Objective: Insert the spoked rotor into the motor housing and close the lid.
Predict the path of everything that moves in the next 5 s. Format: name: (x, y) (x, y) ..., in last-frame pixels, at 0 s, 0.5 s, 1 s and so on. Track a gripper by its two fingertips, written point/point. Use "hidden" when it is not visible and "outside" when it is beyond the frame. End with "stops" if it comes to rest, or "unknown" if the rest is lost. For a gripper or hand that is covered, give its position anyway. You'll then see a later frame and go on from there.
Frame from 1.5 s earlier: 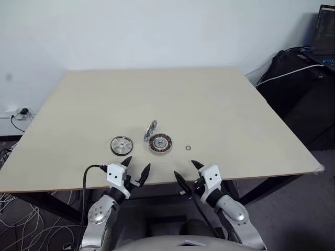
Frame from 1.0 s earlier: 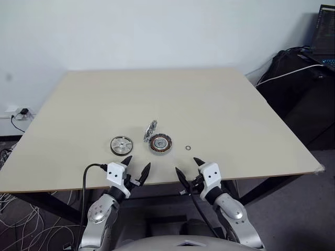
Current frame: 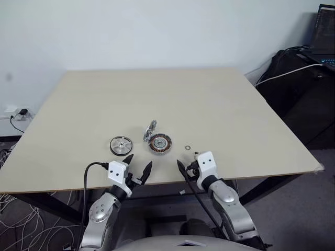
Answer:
right gripper: (177, 159)/(195, 152) (180, 155)/(192, 150) (183, 150)/(190, 148) (184, 147)/(187, 146) (174, 144)/(177, 143) (159, 143)/(161, 141) (156, 144)/(159, 142) (156, 143)/(159, 142) (160, 141)/(162, 140) (159, 143)/(162, 142) (157, 143)/(160, 141)

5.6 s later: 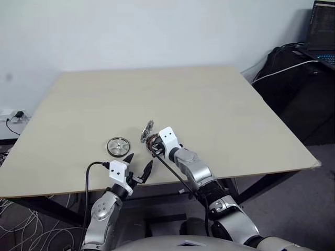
spoked rotor: (120, 146) (120, 146) (120, 146) (120, 146) (120, 146) (118, 145) (128, 141) (164, 130) (161, 136) (157, 139) (164, 142)
left gripper: (133, 153)/(152, 159) (127, 155)/(145, 159) (115, 159)/(133, 157) (112, 157)/(125, 151) (119, 153)/(126, 146) (120, 153)/(121, 149) (127, 152)/(128, 149) (159, 143)/(161, 140) (158, 147)/(160, 143) (154, 149)/(155, 145) (161, 152)/(163, 149)
right gripper: (155, 144)/(159, 141) (162, 148)/(167, 145) (176, 155)/(180, 154) (178, 160)/(182, 159) stops

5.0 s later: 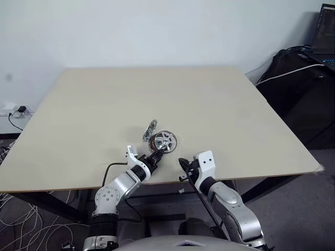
spoked rotor: (165, 142) (163, 141) (161, 141) stops
left gripper: (162, 152)/(163, 149) (160, 150)/(162, 146) (159, 149)/(162, 144) (159, 148)/(162, 143) (158, 145)/(163, 141) (159, 146)/(163, 146) (151, 152)/(157, 155) (153, 154)/(155, 155) (151, 155)/(153, 156) (149, 158)/(151, 159) (149, 159)/(151, 159)
right gripper: (178, 158)/(182, 158) (179, 159)/(182, 159) (179, 160)/(182, 159) (180, 160)/(183, 159) (179, 160)/(183, 159) (177, 153)/(180, 152) (168, 137)/(171, 136) (156, 138)/(159, 137) (155, 144)/(158, 142) (161, 153)/(164, 148) (163, 152)/(166, 143)

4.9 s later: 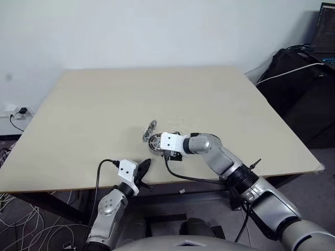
spoked rotor: (160, 143) (160, 143) (160, 143) (160, 143) (160, 143) (160, 144) (166, 151) (170, 151) (169, 150) (167, 149) (163, 149)
round motor housing: (159, 144) (159, 144) (159, 144) (159, 144) (159, 144) (160, 145) (165, 152) (170, 152) (168, 151) (167, 150) (163, 150)
metal motor lid: (149, 131) (149, 131) (149, 131) (149, 131) (149, 131) (155, 136) (164, 141) (171, 138) (170, 136) (169, 134) (162, 135)
right gripper: (163, 152)/(166, 144) (162, 151)/(165, 140) (162, 152)/(167, 139) (162, 153)/(167, 139) (160, 153)/(165, 137) (160, 154)/(165, 137) (163, 159)/(168, 143) (164, 159)/(171, 144) (162, 156)/(169, 143) (159, 154)/(166, 143) (151, 157)/(155, 146)

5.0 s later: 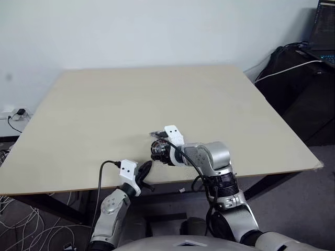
metal motor lid: (162, 135) (162, 134) (164, 134) (164, 134) (164, 134) (165, 134) (170, 130) (173, 137) stops
right gripper: (151, 157)/(155, 146) (164, 158)/(167, 149) (170, 155)/(166, 145) (174, 155)/(171, 146) (173, 155)/(171, 144) (172, 155)/(170, 142) (173, 154)/(172, 139) (171, 160)/(171, 143) (163, 162)/(167, 145) (153, 161)/(160, 147) (143, 167)/(151, 156)

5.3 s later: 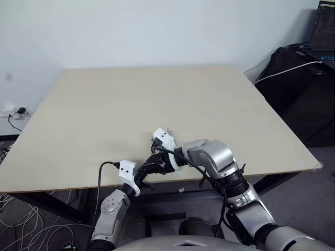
metal motor lid: (172, 136) hidden (173, 138) (174, 138) (170, 141) (166, 144) (162, 147) stops
right gripper: (138, 170)/(145, 162) (129, 143)/(137, 133) (189, 139)/(192, 126) (186, 148)/(199, 136) (172, 144)/(182, 136) (158, 141)/(164, 135) (147, 139)/(152, 133) (151, 144)/(157, 135) (155, 150)/(163, 137) (157, 153)/(166, 138) (158, 153)/(166, 140)

